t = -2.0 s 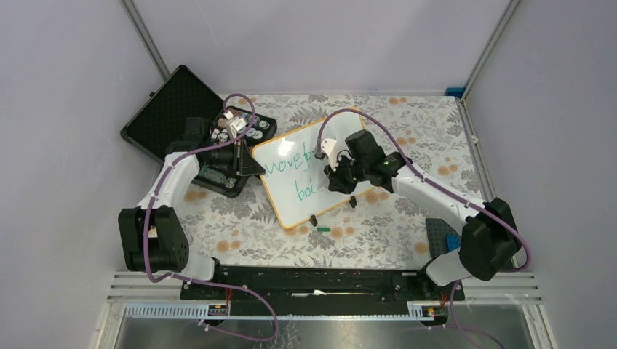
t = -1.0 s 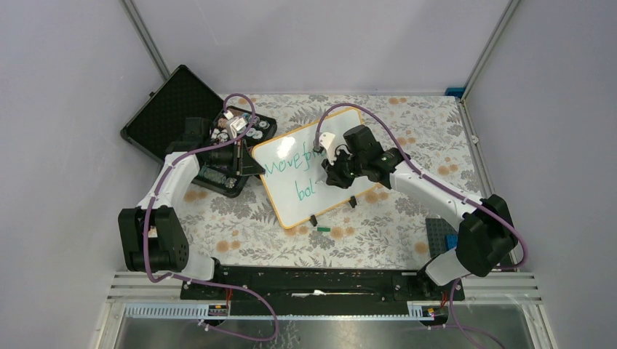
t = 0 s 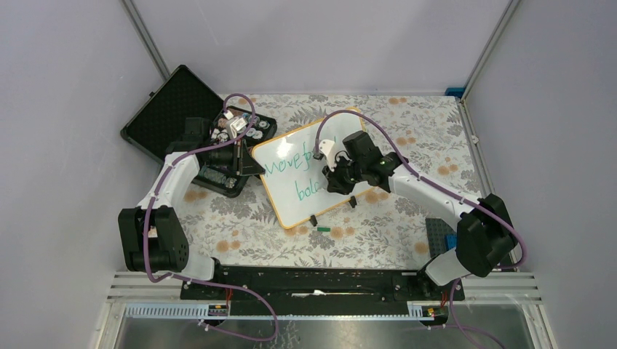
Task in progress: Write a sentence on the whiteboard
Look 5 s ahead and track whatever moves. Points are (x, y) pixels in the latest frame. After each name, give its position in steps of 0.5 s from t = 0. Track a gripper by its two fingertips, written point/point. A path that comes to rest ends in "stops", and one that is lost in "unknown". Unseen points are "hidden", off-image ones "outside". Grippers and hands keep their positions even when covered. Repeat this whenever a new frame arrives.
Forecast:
white marker pen: (333, 188) (334, 184) (334, 174) (334, 172) (334, 176) (335, 181) (335, 186) (336, 188) (337, 188) (338, 181) (337, 174)
robot's right gripper: (329, 188)/(330, 186) (331, 184)/(332, 182) (330, 171)/(331, 169) (330, 171)/(331, 169) (331, 176)/(332, 174) (331, 181)/(332, 179) (332, 187)/(333, 185) (334, 190)/(335, 188) (334, 190)/(334, 188) (336, 182)/(337, 180) (334, 173)/(335, 171)

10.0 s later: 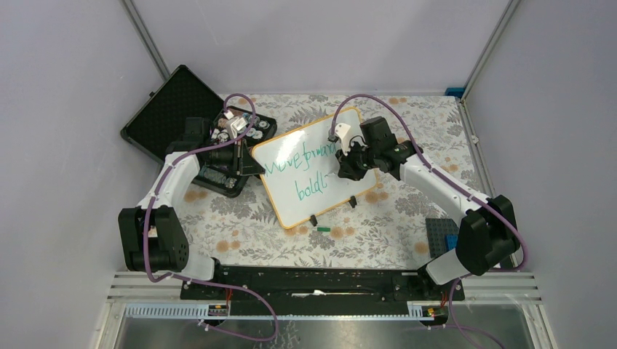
white marker pen: (342, 174) (343, 175) (346, 172) (347, 169) (348, 173) (349, 180) (349, 187) (347, 191) (344, 191) (347, 185) (356, 177)
robot's right gripper: (340, 174)/(341, 172) (341, 175)/(342, 174) (344, 171)/(345, 169) (344, 168)/(345, 166) (345, 173)/(346, 171) (347, 181)/(348, 180) (348, 189)/(349, 188) (344, 193)/(345, 192) (339, 190)/(340, 188) (342, 186)/(342, 184) (352, 177)/(353, 175)

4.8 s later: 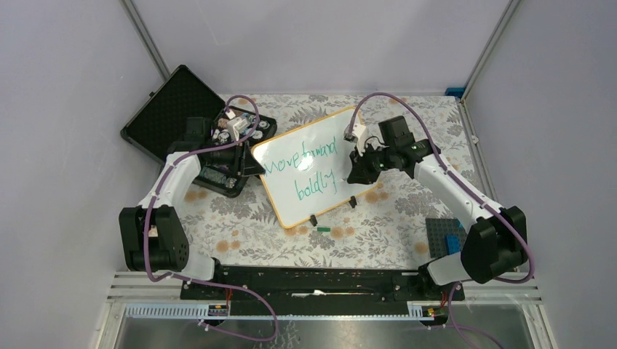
white marker pen: (354, 179) (359, 175) (359, 176) (357, 177) (355, 177) (356, 176) (362, 171) (372, 162) (386, 157) (393, 154) (393, 154)
robot's left gripper: (262, 168)/(265, 170) (263, 172)/(266, 175) (264, 172)/(266, 174) (265, 173)/(266, 174) (265, 173)/(266, 174) (261, 172)/(267, 175) (224, 153)/(239, 157) (271, 156)/(279, 173) (321, 219)/(320, 231) (328, 224)/(327, 235) (326, 228)/(326, 233)
robot's right gripper: (348, 180)/(349, 178) (357, 176)/(358, 175) (356, 178)/(358, 177) (350, 180)/(351, 179) (351, 178)/(353, 177) (350, 179)/(351, 177) (349, 182)/(350, 181) (372, 163)/(373, 162) (391, 155)/(392, 155) stops

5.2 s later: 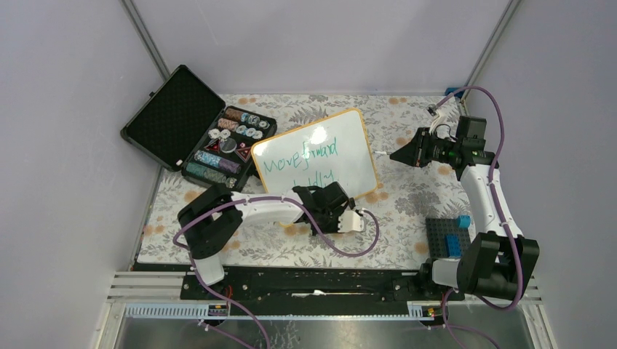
white marker pen: (393, 154) (382, 164) (366, 176) (359, 177) (355, 179) (352, 180) (349, 180) (346, 180) (345, 178) (343, 177) (344, 168)
robot's left gripper: (327, 230)/(327, 231) (333, 211)/(333, 213) (312, 193)/(312, 195) (315, 189)/(315, 191) (319, 191)/(319, 192) (320, 190)/(321, 192) (323, 190)/(323, 192) (321, 187)/(322, 189) (324, 182)/(325, 184) (328, 184)/(328, 186) (328, 178)/(330, 190)
robot's right gripper: (391, 155)/(392, 155) (387, 158)/(388, 157) (361, 177)/(361, 176) (347, 186)/(347, 185) (345, 184)/(345, 183) (344, 185)/(344, 184) (343, 184)/(343, 183) (341, 181)/(341, 180) stops

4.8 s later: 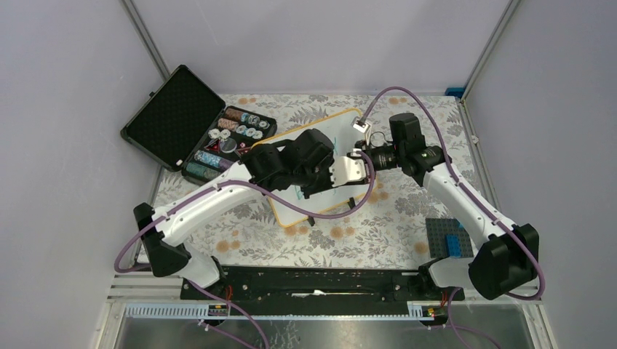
green marker cap: hidden (338, 247) (366, 285) (371, 286) hidden hidden hidden (317, 168) (317, 170) (318, 173) (319, 177)
white marker pen: (342, 175) (349, 154) (370, 141) (391, 137) (399, 135) (402, 134) (398, 137) (384, 150) (363, 167) (353, 176) (352, 176)
robot's left gripper: (325, 184)/(326, 187) (314, 151)/(320, 169) (309, 187)/(311, 206) (345, 254)/(339, 265) (375, 276)/(370, 290) (375, 278)/(373, 285) (354, 254)/(354, 257) (308, 164)/(309, 167) (312, 172)/(312, 175) (319, 175)/(319, 178) (318, 176)/(318, 179)
robot's right gripper: (335, 183)/(336, 182) (349, 154)/(349, 154) (369, 142)/(369, 142) (388, 138)/(389, 138) (400, 135)/(401, 135) (401, 135)/(402, 135) (400, 136)/(400, 136) (374, 155)/(374, 154) (356, 171)/(355, 171) (351, 177)/(351, 177) (351, 179)/(350, 178)

